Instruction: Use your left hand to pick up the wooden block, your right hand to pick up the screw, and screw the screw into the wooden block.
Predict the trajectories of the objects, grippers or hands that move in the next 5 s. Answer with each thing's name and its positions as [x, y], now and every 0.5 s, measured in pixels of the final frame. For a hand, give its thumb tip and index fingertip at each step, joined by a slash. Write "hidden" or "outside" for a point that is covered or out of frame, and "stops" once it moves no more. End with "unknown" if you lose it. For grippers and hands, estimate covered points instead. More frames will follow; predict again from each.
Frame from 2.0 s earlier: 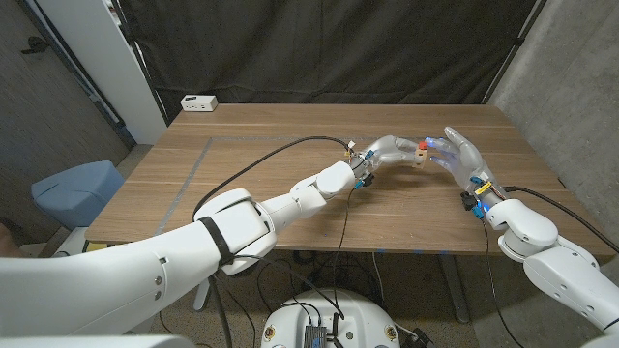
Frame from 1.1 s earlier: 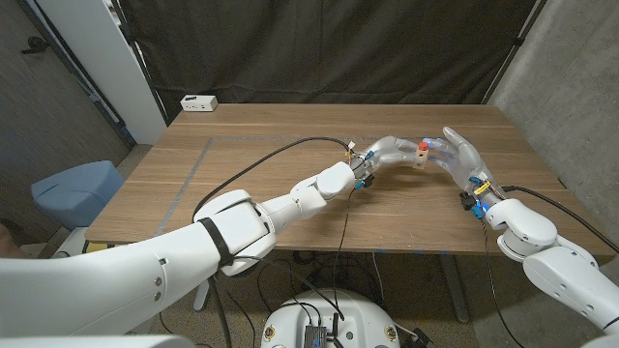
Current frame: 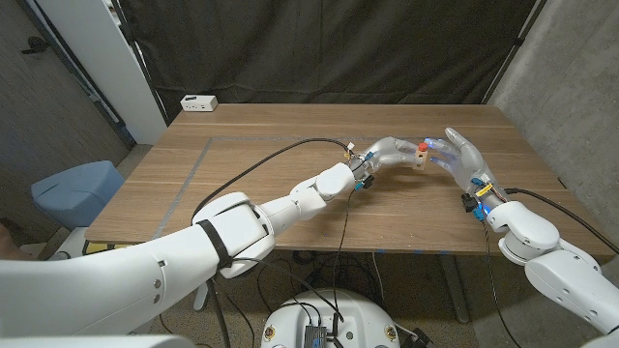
robot's right hand: [433, 134] [433, 137] [434, 139] [434, 139] [435, 140] [433, 141] [434, 141] [441, 139] [445, 139] [443, 137] [439, 137]

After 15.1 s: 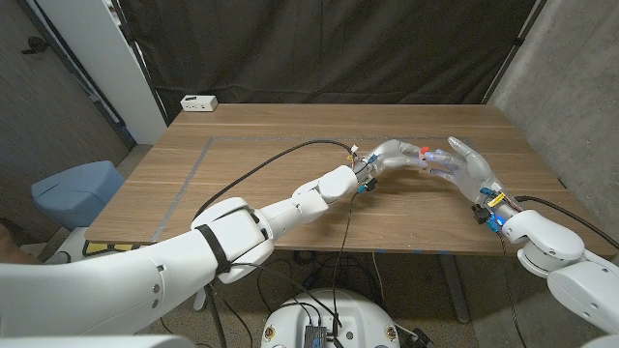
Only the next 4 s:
wooden block with holes: [424, 162] [424, 162] [423, 162] [423, 161] [419, 161] [416, 161] [410, 161] [406, 161] [400, 160]
red-orange screw: [425, 151] [425, 151] [424, 151] [424, 151] [420, 150] [417, 150] [411, 149] [407, 149] [402, 148]
left robot hand: [424, 163]/[422, 153] [425, 163]/[422, 153] [423, 163]/[421, 152] [422, 162]/[421, 152] [417, 162]/[417, 152] [416, 162]/[414, 152] [411, 162]/[409, 151] [404, 162]/[405, 150] [398, 161]/[399, 149]
right robot hand: [450, 137]/[425, 156] [451, 138]/[425, 157] [454, 137]/[429, 154] [458, 136]/[432, 152] [455, 134]/[432, 148] [450, 132]/[428, 145] [443, 130]/[423, 141] [439, 127]/[420, 140] [438, 126]/[418, 138]

